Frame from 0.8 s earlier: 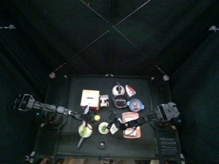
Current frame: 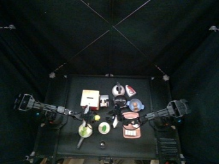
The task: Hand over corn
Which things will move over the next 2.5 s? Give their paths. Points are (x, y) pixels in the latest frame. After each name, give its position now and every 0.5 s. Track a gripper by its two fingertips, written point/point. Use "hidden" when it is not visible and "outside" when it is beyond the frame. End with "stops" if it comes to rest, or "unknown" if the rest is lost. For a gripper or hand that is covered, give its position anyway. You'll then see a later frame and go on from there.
robot's right gripper: (104, 118)/(107, 113) (99, 120)/(103, 114) (96, 120)/(100, 114) stops

